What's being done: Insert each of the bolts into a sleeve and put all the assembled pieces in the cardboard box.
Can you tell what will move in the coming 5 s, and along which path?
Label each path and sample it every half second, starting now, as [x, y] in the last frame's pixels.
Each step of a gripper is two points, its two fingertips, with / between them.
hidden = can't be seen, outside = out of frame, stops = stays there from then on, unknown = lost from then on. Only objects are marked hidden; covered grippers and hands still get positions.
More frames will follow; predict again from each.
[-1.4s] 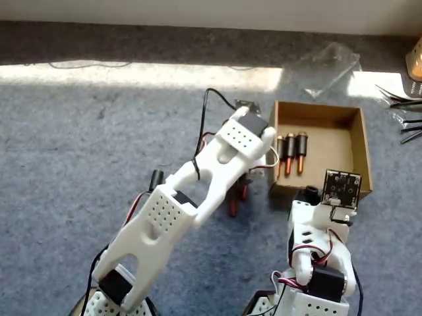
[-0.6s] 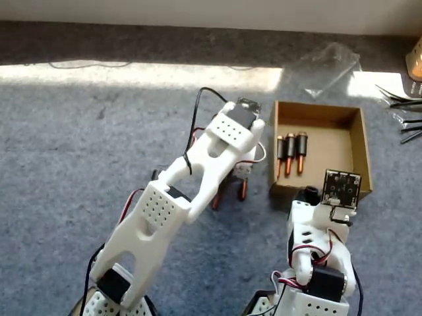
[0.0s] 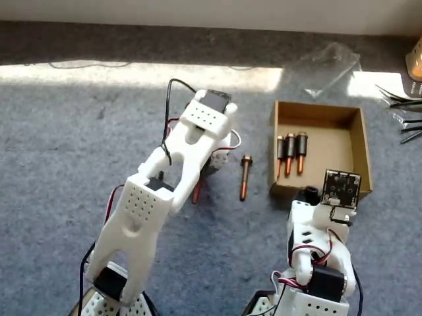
copper-colored bolt: [201, 180] [190, 172] [178, 163] [171, 158] hidden hidden hidden hidden [180, 117] [188, 120] [197, 126]
black sleeve: [311, 194] [297, 193] [284, 193] [267, 189] [246, 181] [224, 173] [210, 169] [210, 169] [210, 171] [206, 172] [206, 173]
left gripper: [200, 170]/[208, 172] [190, 161]/[197, 164] [180, 153]/[187, 156] [170, 145]/[177, 149] [162, 138]/[170, 142] [154, 131]/[162, 135] [150, 123]/[159, 126] [162, 115]/[172, 118] [173, 110]/[188, 111] [181, 112]/[198, 113] [190, 119]/[207, 120]
right gripper: [303, 192]/[318, 194] [289, 192]/[305, 193] [276, 191]/[292, 191] [259, 188]/[276, 186] [237, 180]/[254, 177] [214, 171]/[232, 167] [201, 167]/[220, 161] [201, 167]/[220, 162] [201, 169]/[220, 163] [197, 170]/[215, 164] [196, 171]/[214, 165]

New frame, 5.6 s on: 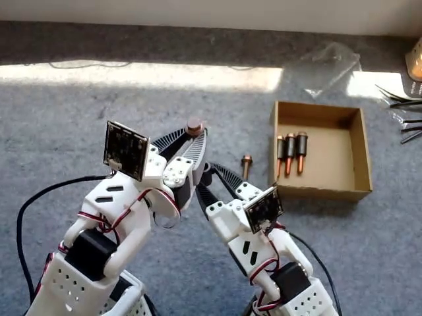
copper-colored bolt: [196, 137] [204, 144] [202, 148] [204, 155] [199, 167] [203, 165] [203, 172] [204, 173] [223, 167] [272, 157] [309, 141]
black sleeve: [206, 173] hidden [206, 174] [206, 174] [201, 175] [204, 174] [203, 174] [204, 174] [223, 168] [272, 156] [309, 139]
left gripper: [187, 128]/[205, 130] [196, 135]/[215, 137] [194, 139]/[211, 140] [196, 147]/[213, 150] [191, 159]/[208, 161] [195, 159]/[220, 167] [190, 150]/[215, 160] [162, 134]/[189, 140] [127, 127]/[137, 127] [117, 142]/[123, 142] [117, 149]/[121, 149]
right gripper: [196, 171]/[214, 165] [196, 171]/[215, 165] [197, 171]/[214, 165] [197, 172]/[215, 165] [193, 173]/[211, 166] [195, 172]/[214, 165] [195, 173]/[214, 167] [196, 172]/[215, 165] [215, 165]/[233, 159] [263, 154]/[281, 151] [301, 137]/[318, 138]

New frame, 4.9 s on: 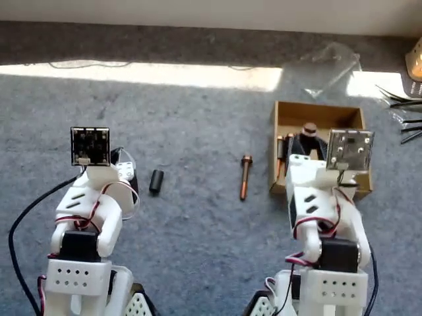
copper-colored bolt: [308, 140] [313, 149] [318, 157] stops
black sleeve: [308, 138] [315, 144] [319, 148] [317, 147] stops
black cable ties: [407, 113] [407, 113] [407, 115] [406, 127] [406, 138] hidden hidden hidden hidden hidden hidden
left gripper: [118, 149]/[123, 149] [111, 150]/[116, 150] [106, 150]/[112, 150] [107, 150]/[113, 149] [109, 149]/[114, 149] [93, 151]/[99, 151] [84, 155]/[89, 154] [82, 159]/[87, 158] [81, 161]/[86, 160] [66, 167]/[72, 164] [56, 172]/[61, 169]
right gripper: [299, 136]/[317, 137] [307, 141]/[323, 143] [313, 146]/[327, 148] [311, 145]/[327, 147] [308, 144]/[326, 147] [269, 131]/[287, 130] [235, 123]/[252, 119] [215, 132]/[232, 126] [201, 158]/[217, 152] [191, 162]/[209, 157] [165, 162]/[185, 158]

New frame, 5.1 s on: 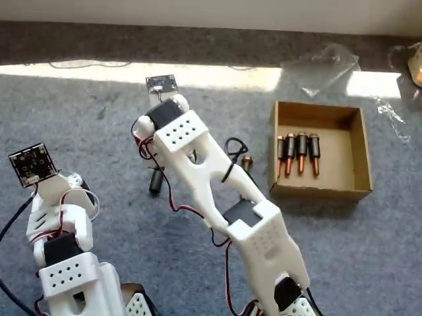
black sleeve: [156, 182] [156, 182] [156, 182] [156, 182] [164, 172] [176, 155] [188, 138] hidden hidden hidden [255, 186]
left gripper: [55, 172]/[61, 170] [55, 172]/[61, 170] [55, 172]/[61, 170] [55, 172]/[61, 170] [58, 172]/[63, 169] [62, 170]/[68, 168] [67, 169]/[72, 167] [69, 168]/[75, 166] [70, 167]/[76, 166] [71, 167]/[77, 165] [79, 165]/[85, 164]
right gripper: [158, 162]/[179, 159] [148, 165]/[170, 166] [148, 174]/[169, 176] [149, 180]/[166, 182] [157, 171]/[171, 173] [169, 154]/[184, 154] [182, 136]/[196, 136] [199, 142]/[213, 140] [221, 162]/[235, 159] [242, 183]/[256, 179] [249, 188]/[264, 184]

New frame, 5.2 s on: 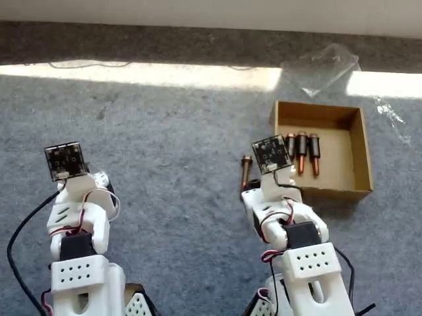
black sleeve: [255, 186] [266, 178] [271, 180] [281, 181] [292, 180] [297, 179] stops
left gripper: [84, 164]/[90, 163] [128, 161]/[133, 162] [159, 149]/[164, 151] [200, 152]/[206, 155] [230, 156]/[241, 160] [243, 159]/[258, 163] [243, 162]/[261, 165] [243, 166]/[260, 168] [243, 169]/[256, 170] [243, 169]/[251, 170] [241, 165]/[249, 167]
right gripper: [248, 186]/[263, 182] [258, 176]/[274, 174] [262, 176]/[280, 175] [272, 177]/[289, 177] [284, 176]/[301, 177] [289, 174]/[306, 176] stops

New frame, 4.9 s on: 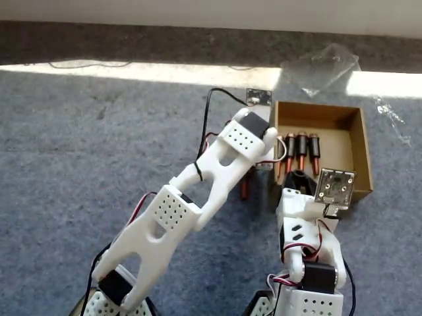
copper-colored bolt: [245, 177] [237, 162] [224, 156] [205, 150] [182, 151] [154, 157] [163, 145] [171, 131] [186, 109] [196, 106] [204, 126]
black sleeve: [297, 179] [297, 179] [297, 179] [279, 179] [255, 180] [228, 170] [216, 169] [217, 165] [222, 162] stops
left gripper: [243, 169]/[251, 170] [237, 153]/[244, 155] [226, 147]/[233, 151] [206, 141]/[213, 145] [183, 142]/[191, 145] [154, 147]/[162, 151] [161, 140]/[169, 144] [167, 123]/[179, 127] [179, 97]/[194, 100] [188, 95]/[206, 97] [195, 115]/[215, 117]
right gripper: [289, 174]/[306, 176] [289, 174]/[306, 176] [289, 174]/[306, 176] [270, 175]/[287, 176] [247, 176]/[264, 174] [218, 166]/[236, 162] [207, 166]/[226, 161] [208, 161]/[227, 156] [213, 158]/[231, 154] stops

